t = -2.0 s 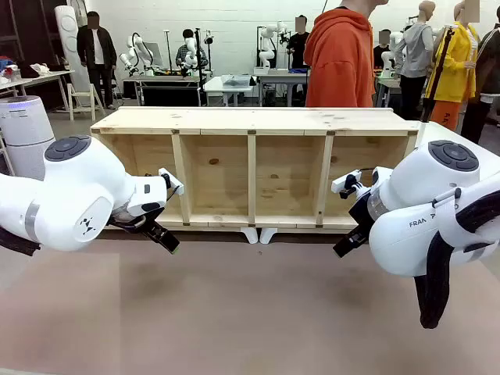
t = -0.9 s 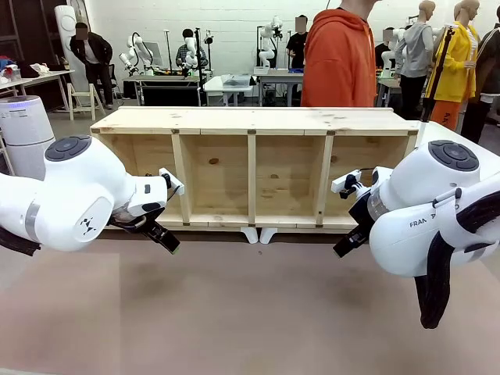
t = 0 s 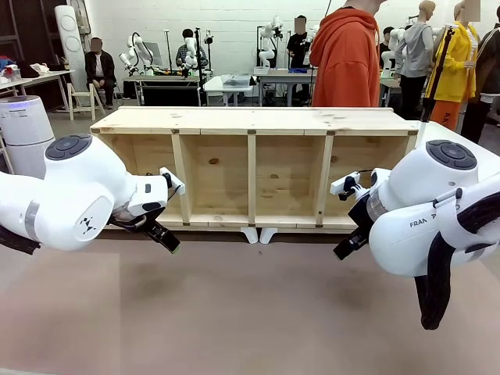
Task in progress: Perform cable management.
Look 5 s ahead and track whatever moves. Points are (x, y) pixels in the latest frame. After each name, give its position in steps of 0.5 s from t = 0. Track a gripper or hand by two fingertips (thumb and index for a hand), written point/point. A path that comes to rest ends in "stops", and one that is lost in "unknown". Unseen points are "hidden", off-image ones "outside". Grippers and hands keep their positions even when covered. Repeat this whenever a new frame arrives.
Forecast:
robot's left gripper: (175, 250)/(152, 233) (164, 227)/(139, 208) (160, 210)/(130, 189) (141, 190)/(104, 168) (131, 167)/(94, 146) (110, 162)/(74, 148) stops
robot's right gripper: (363, 240)/(338, 257) (372, 212)/(343, 231) (383, 191)/(347, 212) (410, 178)/(365, 201) (434, 166)/(383, 186) (459, 156)/(404, 169) (467, 158)/(410, 166) stops

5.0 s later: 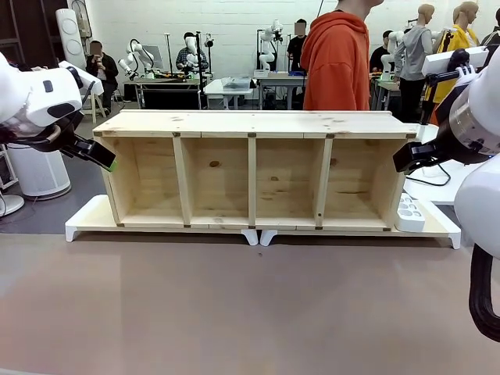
black power cable with plug: (434, 175) (363, 117) (292, 58) hidden hidden hidden hidden hidden hidden hidden hidden
human hand: outside outside (267, 29)/(272, 37) (217, 65)/(215, 71) (166, 102)/(159, 105) outside outside outside outside outside outside

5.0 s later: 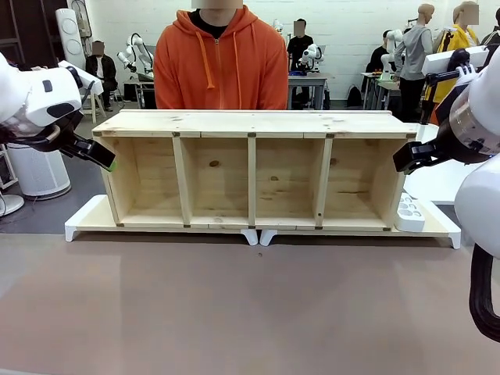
black power cable with plug: hidden hidden (201, 240) (192, 249) (188, 253) (188, 255) (187, 262) stops
robot's right gripper: (466, 157)/(409, 166) (466, 157)/(409, 166) (466, 157)/(409, 166) (466, 157)/(409, 166) (466, 157)/(409, 166) (466, 157)/(409, 166) (466, 157)/(409, 166) (466, 157)/(409, 166) (466, 157)/(409, 166) (464, 158)/(408, 167) (396, 169)/(350, 175)

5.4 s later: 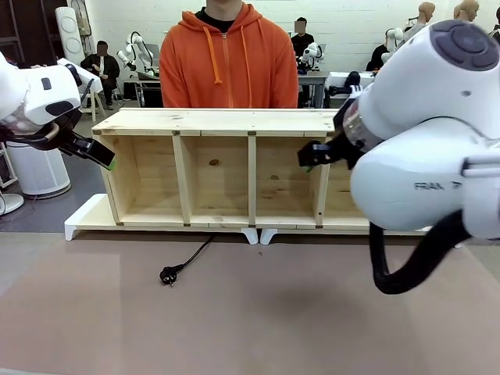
robot's right gripper: (344, 165)/(304, 166) (309, 184)/(274, 181) (286, 202)/(252, 200) (257, 228)/(225, 225) (238, 238)/(206, 239) (231, 239)/(198, 241) (231, 239)/(198, 241) (227, 235)/(194, 237) (216, 234)/(183, 230) (207, 236)/(176, 227) (197, 252)/(167, 240)

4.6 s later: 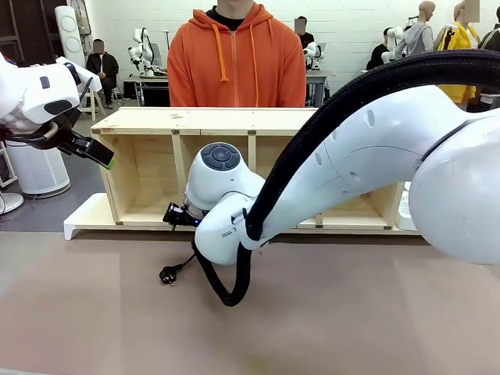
robot's right gripper: (204, 240)/(174, 229) (200, 253)/(169, 241) (203, 261)/(173, 250) (201, 266)/(172, 255) (195, 268)/(166, 257) (195, 272)/(167, 261) (195, 272)/(166, 261) (190, 273)/(172, 266) (184, 272)/(181, 270) stops

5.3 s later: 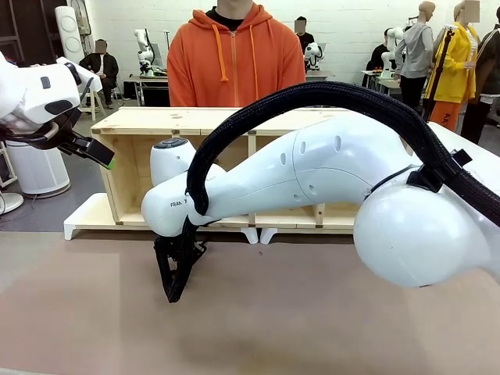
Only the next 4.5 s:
black power cable with plug: (184, 265) (184, 267) (189, 271) (204, 272) (220, 278) (237, 284) (248, 286) (262, 286) (287, 285) (327, 279)
robot's right gripper: (185, 272)/(180, 270) (183, 273)/(179, 272) (191, 283)/(185, 283) (208, 281)/(202, 282) (231, 291)/(224, 291) (253, 302)/(246, 303) (255, 302)/(248, 302) (261, 310)/(254, 310) (314, 317)/(305, 318) (369, 312)/(360, 312)

